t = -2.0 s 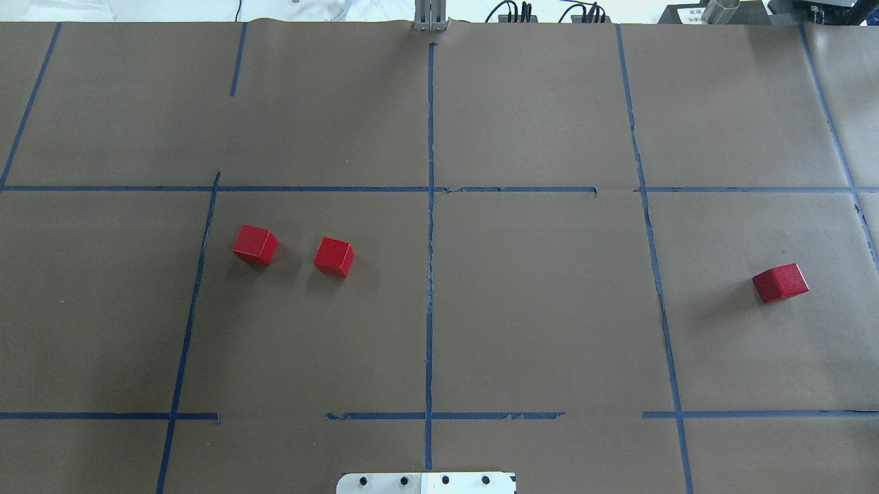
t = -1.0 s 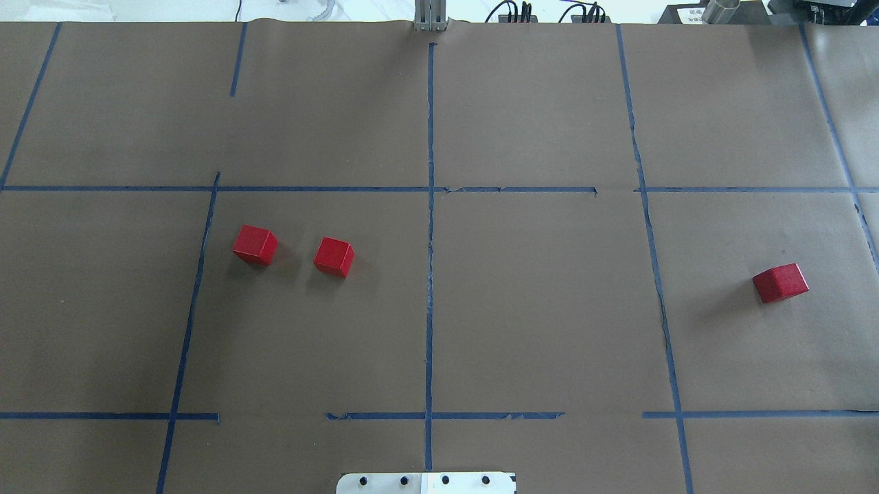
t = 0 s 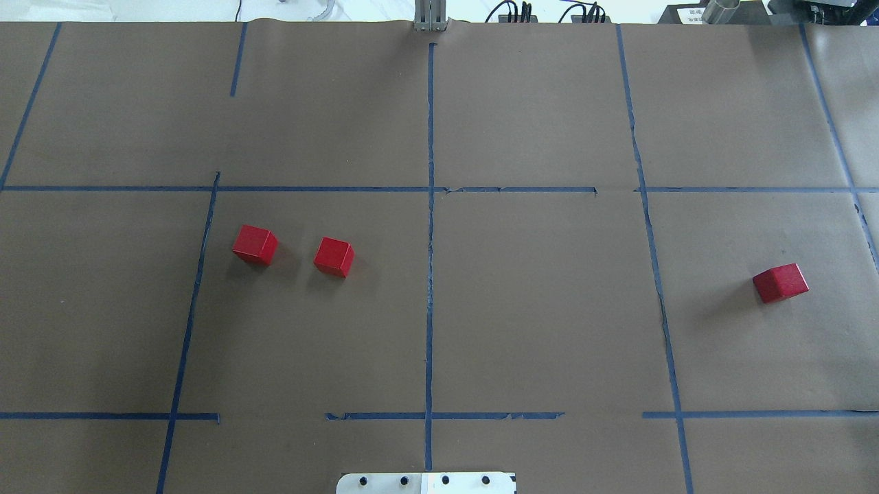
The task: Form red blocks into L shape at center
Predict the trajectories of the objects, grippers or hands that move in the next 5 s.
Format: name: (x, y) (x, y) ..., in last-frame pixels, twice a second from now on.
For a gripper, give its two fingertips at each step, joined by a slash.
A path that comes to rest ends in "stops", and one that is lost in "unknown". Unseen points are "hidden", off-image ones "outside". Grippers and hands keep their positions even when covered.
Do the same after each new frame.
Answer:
red cube: (780, 283) (780, 283) (780, 283) (780, 283) (780, 283) (780, 283) (773, 282) (677, 270) (545, 280) (493, 281) (443, 283)
robot's right gripper: outside (856, 256)/outside (799, 273)/(846, 264) (777, 274)/(823, 267) (765, 283)/(810, 276) (762, 286)/(805, 278) (757, 282)/(787, 276) (683, 267)/(709, 263) (531, 275)/(559, 277) (439, 275)/(469, 281) (424, 282)/(454, 287)

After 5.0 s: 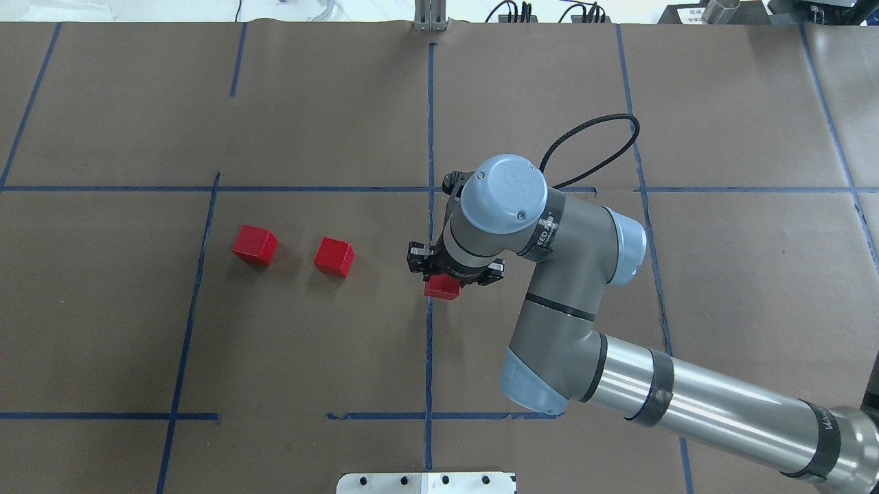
red cube: (444, 283) (437, 285) (431, 288) stops
robot's left gripper: outside outside outside outside outside outside (76, 191)/(119, 199) (235, 234)/(283, 243) (282, 248)/(330, 259) (297, 254)/(346, 265) (308, 251)/(356, 262)
robot's right gripper: (424, 282)/(454, 287) (416, 286)/(446, 291) (414, 286)/(444, 291) (415, 286)/(446, 290) (406, 279)/(457, 285) (427, 266)/(482, 274) (503, 248)/(559, 259) (560, 249)/(615, 259) stops

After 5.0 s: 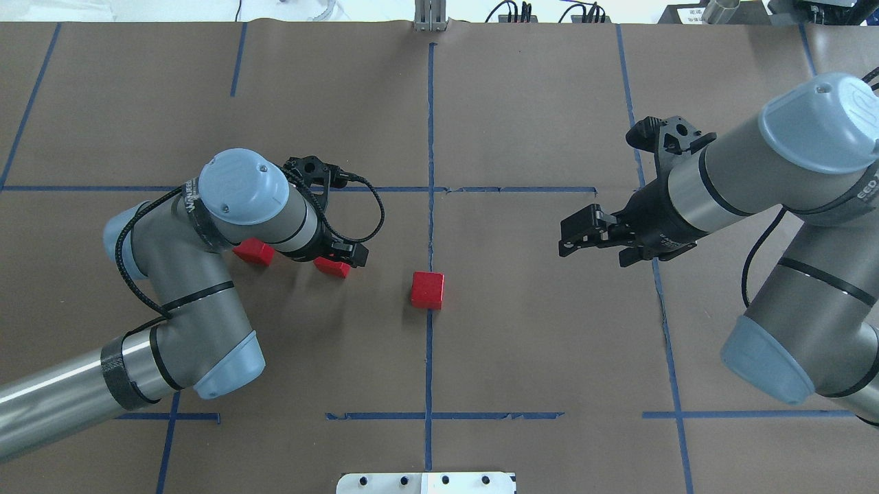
red cube: (334, 257) (334, 257) (334, 257) (344, 255) (377, 240) (400, 239) (414, 248) (423, 254) (424, 257) stops
robot's left gripper: (308, 251)/(356, 262) (311, 244)/(359, 255) (315, 244)/(356, 254) (332, 244)/(360, 250) (369, 226)/(398, 231) (399, 221)/(428, 224) (412, 238)/(442, 239) (410, 245)/(440, 245) (412, 248)/(442, 248) (415, 254)/(445, 254) (415, 255)/(445, 255)

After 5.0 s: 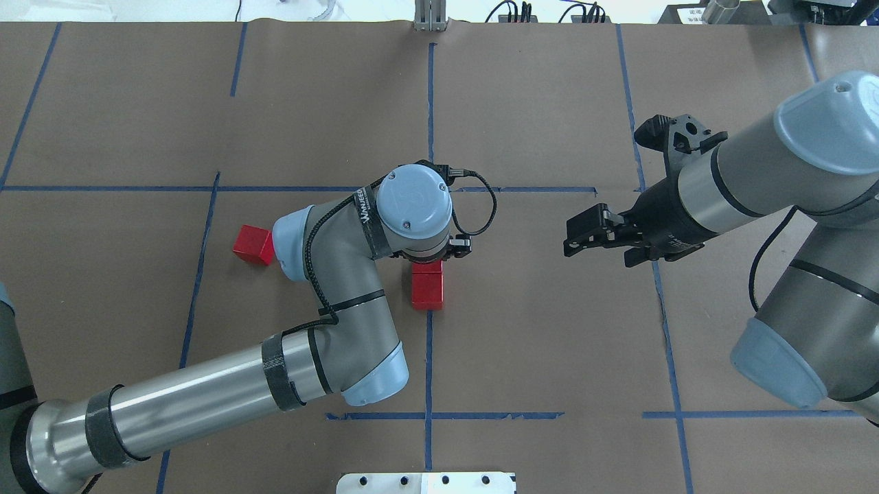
robot's left gripper: (415, 255)/(445, 255) (412, 255)/(445, 255) (405, 248)/(456, 249) (363, 219)/(416, 222) (270, 196)/(321, 206) (232, 201)/(282, 210) (224, 208)/(272, 217) (227, 212)/(275, 221) (234, 219)/(281, 228) (234, 224)/(281, 233) (236, 229)/(281, 238)

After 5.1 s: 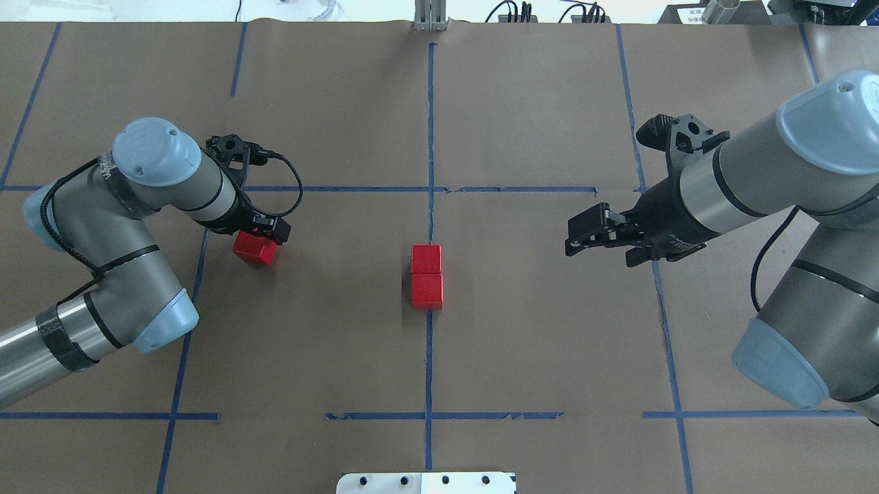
red cube: (254, 244) (253, 246) (253, 247) (274, 238) (298, 236) (326, 247) (353, 258) (365, 261) (376, 264) (385, 265) (388, 263)
robot's left gripper: (237, 230)/(281, 239) (244, 234)/(277, 241) (247, 238)/(275, 244) (255, 234)/(284, 239) (291, 228)/(321, 217) (328, 261)/(348, 236) (342, 271)/(352, 242) (357, 273)/(363, 243) (372, 279)/(376, 250) (375, 283)/(377, 254) (383, 280)/(382, 251)

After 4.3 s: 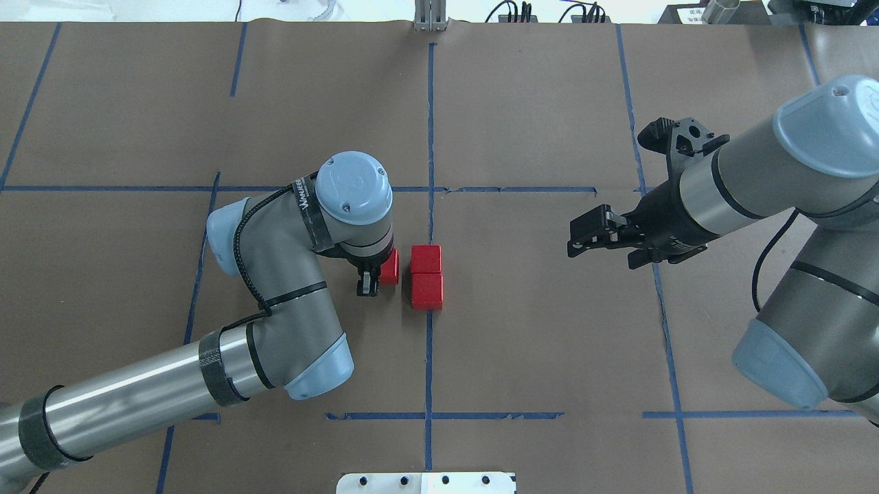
robot's left gripper: (374, 283)/(376, 254) (380, 281)/(380, 252) (385, 280)/(384, 251) (388, 279)/(387, 250) (389, 278)/(389, 250) (389, 282)/(390, 246) (390, 286)/(391, 237) (381, 275)/(389, 223) (299, 268)/(332, 217) (160, 241)/(216, 209) outside/(31, 200)
robot's right gripper: (571, 251)/(626, 262) (572, 251)/(627, 262) (572, 251)/(627, 262) (572, 251)/(627, 262) (572, 251)/(627, 262) (572, 251)/(627, 262) (571, 251)/(627, 262) (580, 250)/(635, 261) (661, 225)/(716, 238) (781, 209)/(835, 215) outside

